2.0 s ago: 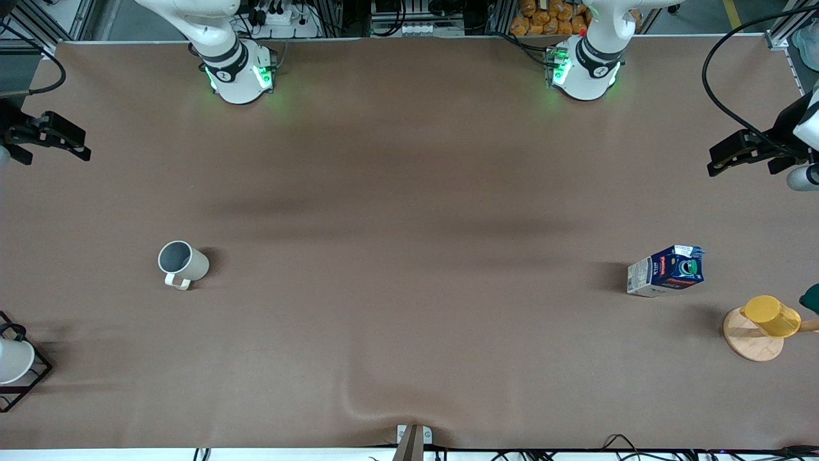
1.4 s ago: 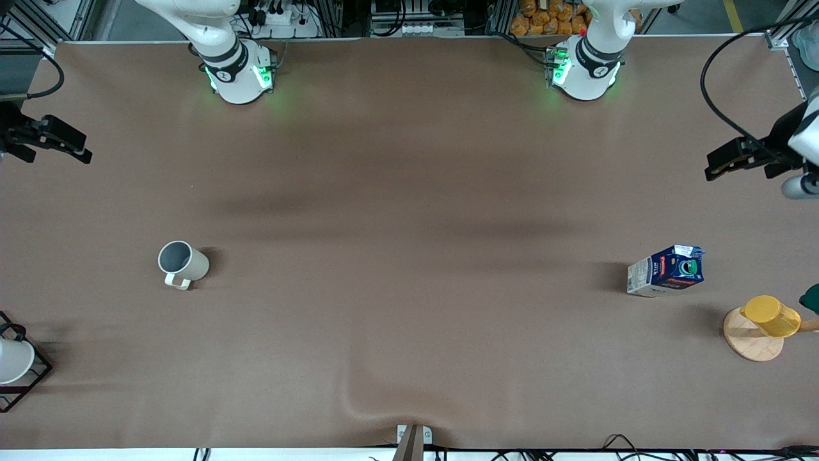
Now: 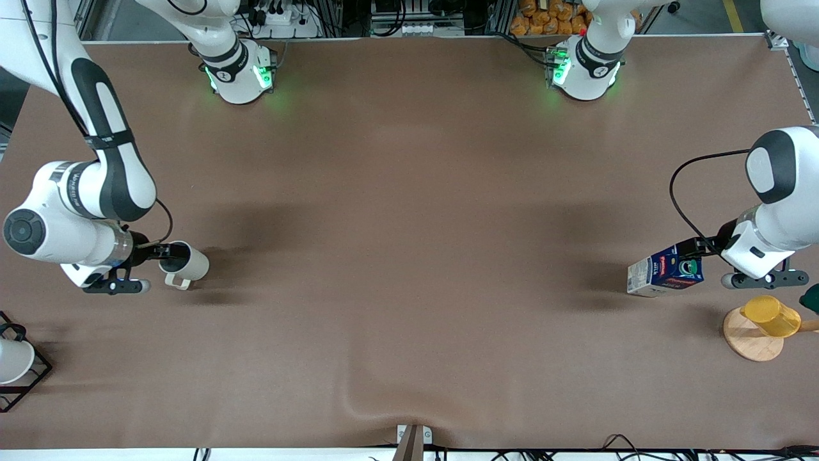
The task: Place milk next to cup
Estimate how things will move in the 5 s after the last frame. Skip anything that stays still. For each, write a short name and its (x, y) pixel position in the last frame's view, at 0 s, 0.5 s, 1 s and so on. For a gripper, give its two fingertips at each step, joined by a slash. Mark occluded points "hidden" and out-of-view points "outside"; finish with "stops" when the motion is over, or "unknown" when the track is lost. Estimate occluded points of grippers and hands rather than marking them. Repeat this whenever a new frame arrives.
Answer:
white mug: (183, 264) (183, 264) (184, 259) (204, 257) (285, 259) (367, 262) (417, 262) (432, 257) stops
blue and white milk carton: (665, 270) (664, 270) (663, 269) (663, 269) (663, 269) (663, 269) (663, 269) (664, 268) (664, 268) (659, 273) (612, 268)
robot's left gripper: (681, 256)/(722, 253) (678, 257)/(720, 254) (678, 258)/(719, 256) (674, 259)/(716, 257) (669, 259)/(711, 258) (667, 259)/(708, 257) (670, 259)/(703, 258) (672, 262)/(700, 262) (673, 263)/(697, 263) (668, 266)/(689, 266) (621, 260)/(641, 261)
robot's right gripper: (149, 255)/(183, 255) (169, 251)/(202, 249) (184, 250)/(198, 249) (194, 242)/(196, 242) (267, 247)/(270, 246) (365, 243)/(367, 241) (424, 239)/(426, 237) (425, 244)/(436, 232) (425, 249)/(449, 223) (394, 233)/(429, 214) (304, 240)/(346, 231)

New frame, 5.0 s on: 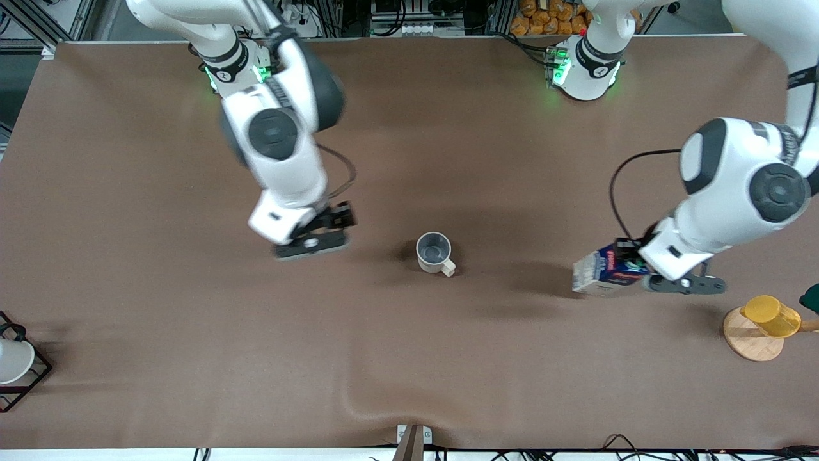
blue and white milk carton: (610, 268) (530, 239) (481, 222) (456, 214) (432, 205) stops
robot's left gripper: (618, 259)/(638, 260) (524, 229)/(545, 227) (459, 198)/(478, 195) (434, 190)/(452, 187) (419, 195)/(437, 192) (420, 201)/(438, 198) (423, 206)/(441, 202) (420, 208)/(444, 203) (409, 210)/(448, 202) (485, 206)/(529, 190) (642, 233)/(689, 218)
robot's right gripper: (300, 241)/(342, 232) (200, 236)/(244, 233) (112, 216)/(156, 213) (71, 192)/(116, 188) (55, 165)/(102, 165) (51, 163)/(98, 160) (47, 163)/(96, 159) (47, 163)/(96, 159) (42, 162)/(92, 159) (31, 161)/(81, 159) (26, 160)/(75, 159)

